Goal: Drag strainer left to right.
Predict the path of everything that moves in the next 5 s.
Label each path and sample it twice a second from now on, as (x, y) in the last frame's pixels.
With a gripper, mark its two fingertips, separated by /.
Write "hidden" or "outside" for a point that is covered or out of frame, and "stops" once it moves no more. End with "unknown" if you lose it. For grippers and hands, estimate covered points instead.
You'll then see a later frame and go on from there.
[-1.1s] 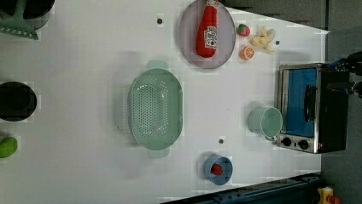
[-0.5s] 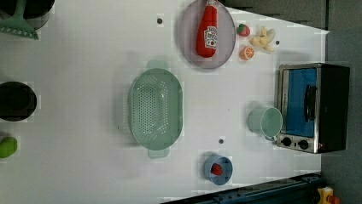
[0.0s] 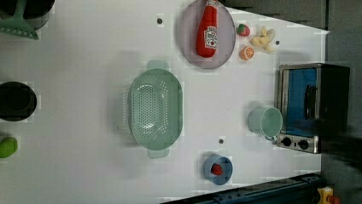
green oval strainer: (156, 109) (156, 109) (156, 109) (156, 110) (157, 112) (164, 111) (183, 110) (196, 109) (209, 108) (221, 107) (232, 106)
black robot gripper: (294, 124)/(305, 151) (222, 120)/(235, 148) (164, 115)/(176, 144) (152, 110)/(160, 137) (154, 109)/(161, 135) (167, 104)/(172, 130) (183, 102)/(186, 127) (198, 100)/(200, 125) (210, 100)/(212, 123) (222, 98)/(224, 120) (232, 97)/(234, 119)

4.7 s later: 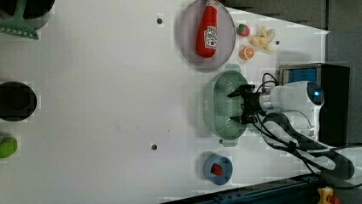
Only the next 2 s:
green oval strainer: (227, 105) (235, 106) (240, 107) stops
black robot gripper: (227, 96)/(230, 118) (235, 98)/(237, 120) (251, 98)/(255, 121) (282, 97)/(290, 123) (312, 96)/(325, 124)

